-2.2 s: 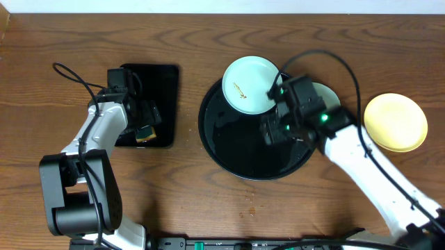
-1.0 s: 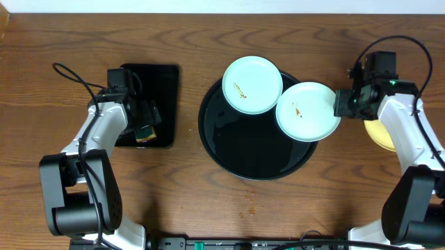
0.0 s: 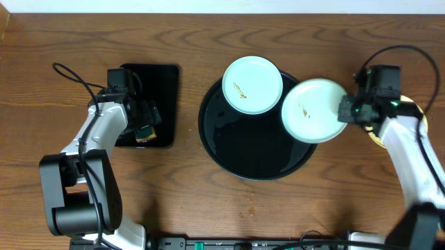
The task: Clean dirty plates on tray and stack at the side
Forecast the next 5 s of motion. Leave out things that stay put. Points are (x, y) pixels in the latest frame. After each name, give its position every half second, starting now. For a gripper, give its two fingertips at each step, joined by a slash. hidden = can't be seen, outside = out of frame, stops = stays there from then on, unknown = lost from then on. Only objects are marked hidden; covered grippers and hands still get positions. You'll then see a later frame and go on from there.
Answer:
mint plate with short stain: (315, 110) (284, 127) (275, 136) (269, 144) (269, 144) (269, 144) (269, 144) (269, 144) (266, 142) stops
yellow and green sponge: (144, 130) (144, 130) (144, 130) (144, 130) (144, 130) (144, 129) (143, 128) (144, 128) (142, 112) (142, 102) (151, 97)
robot's left gripper: (125, 128)/(153, 118) (125, 128)/(153, 118) (125, 128)/(153, 118) (125, 128)/(153, 118) (125, 127)/(153, 118) (134, 126)/(149, 120) (133, 118)/(150, 111) (135, 120)/(153, 113) (140, 106)/(141, 106) (134, 86)/(136, 85) (140, 81)/(141, 81)
robot's right gripper: (348, 109)/(348, 109) (317, 129)/(317, 129) (291, 136)/(304, 138) (298, 126)/(308, 125) (293, 132)/(298, 131) (292, 131)/(297, 130) (292, 131)/(297, 130) (292, 131)/(297, 130) (292, 130)/(292, 130) (291, 129)/(292, 129) (286, 130)/(296, 128)

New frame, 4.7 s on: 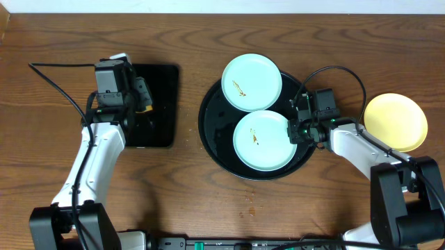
mint plate with short stain: (265, 140) (265, 140) (265, 140) (265, 140) (266, 140) (267, 140) (267, 141) (268, 141) (267, 142) (266, 142) (276, 126)
yellow and green sponge: (143, 99) (156, 95) (221, 118) (248, 135) (249, 140) (253, 138) (228, 127) (202, 116) (177, 110) (156, 119) (148, 123)
robot's left gripper: (135, 85)/(137, 85) (156, 84)/(157, 84) (228, 111)/(230, 111) (251, 124)/(254, 124) (249, 130)/(257, 132) (253, 129)/(256, 130) (269, 140)/(271, 141) (259, 94)/(261, 94) (164, 105)/(166, 104) (143, 113)/(150, 111) (133, 116)/(158, 109)
robot's right gripper: (290, 129)/(293, 129) (285, 130)/(296, 128) (284, 130)/(296, 128) (285, 130)/(296, 128) (285, 130)/(296, 128) (284, 130)/(296, 128) (285, 130)/(296, 128) (283, 130)/(296, 128) (282, 130)/(296, 128) (284, 130)/(296, 128) (307, 116)/(307, 116)

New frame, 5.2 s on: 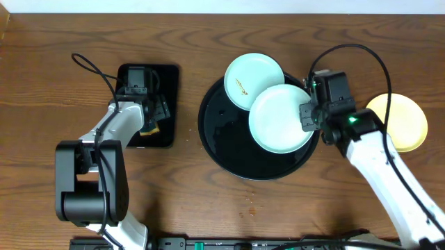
mint plate with short stain: (282, 118) (290, 108) (293, 105) (294, 104) (293, 104) (303, 100) (370, 98) (385, 107) (393, 117) (396, 121) (396, 121)
robot's right gripper: (314, 108)/(314, 108) (311, 100)/(311, 100) (316, 92)/(316, 92) (310, 89)/(310, 89) (308, 87)/(308, 87) (317, 90)/(317, 90) (413, 106)/(413, 106) (434, 126)/outside (379, 88)/(395, 93) (296, 68)/(312, 64) (278, 75)/(288, 71)

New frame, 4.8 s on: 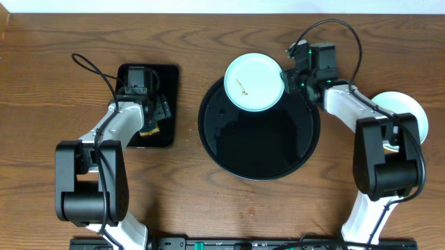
mint plate with long stain: (254, 82) (251, 83) (263, 102) (273, 117) stops
yellow and green sponge: (148, 123) (148, 123) (148, 123) (148, 123) (148, 123) (148, 123) (149, 123) (155, 122) (160, 117) (159, 108) (158, 100)
robot's left gripper: (131, 116)/(159, 109) (131, 116)/(159, 109) (131, 116)/(159, 109) (131, 116)/(159, 109) (131, 116)/(159, 109) (131, 116)/(159, 109) (137, 118)/(162, 109) (145, 116)/(169, 110) (149, 115)/(176, 110) (160, 113)/(161, 113) (154, 94)/(156, 94)
robot's right gripper: (281, 74)/(294, 69) (280, 77)/(280, 77) (298, 93)/(298, 93) (296, 107)/(308, 108) (295, 109)/(306, 107) (298, 115)/(300, 114) (297, 114)/(300, 113) (297, 114)/(301, 113) (297, 115)/(301, 114) (296, 115)/(302, 114) (289, 115)/(303, 113)

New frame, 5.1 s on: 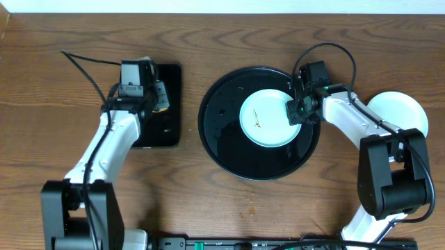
mint plate with long stain: (270, 118) (270, 118) (270, 118) (263, 120) (262, 120) (262, 120) (262, 120) (262, 120) (261, 120) (261, 120) (267, 104)
yellow and green sponge: (158, 98) (166, 93) (187, 81) (248, 101) (243, 116) (245, 118) (218, 109) (191, 100) (169, 101) (154, 117) (152, 119)
robot's left gripper: (153, 92)/(155, 91) (154, 91)/(156, 91) (193, 77)/(195, 77) (247, 96)/(248, 96) (242, 108)/(243, 109) (246, 113)/(248, 113) (267, 123)/(269, 123) (236, 65)/(238, 65) (152, 101)/(154, 101) (134, 113)/(159, 106) (133, 113)/(158, 106)
robot's right gripper: (289, 115)/(303, 113) (288, 116)/(303, 113) (287, 115)/(299, 113) (292, 115)/(292, 115) (290, 113)/(290, 113) (290, 113)/(290, 113) (290, 113)/(290, 113) (287, 116)/(291, 115) (287, 116)/(290, 115) (288, 112)/(288, 112) (306, 83)/(306, 83)

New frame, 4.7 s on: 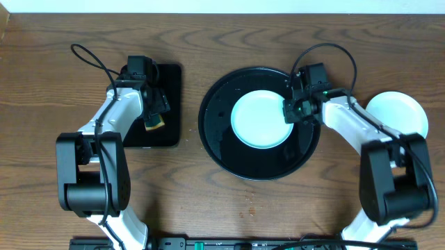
mint plate with long stain: (262, 119) (270, 93) (277, 77) (281, 76) (301, 77) (349, 81) (371, 99) (393, 117) (397, 121) stops
robot's right gripper: (291, 110)/(291, 110) (304, 74)/(304, 74) (298, 66)/(298, 66) (302, 66)/(302, 66) (308, 75)/(308, 75) (413, 93)/(413, 93) (436, 120)/(436, 120) (429, 113)/(443, 125) (338, 91)/(368, 93) (321, 92)/(349, 90) (322, 91)/(352, 89)

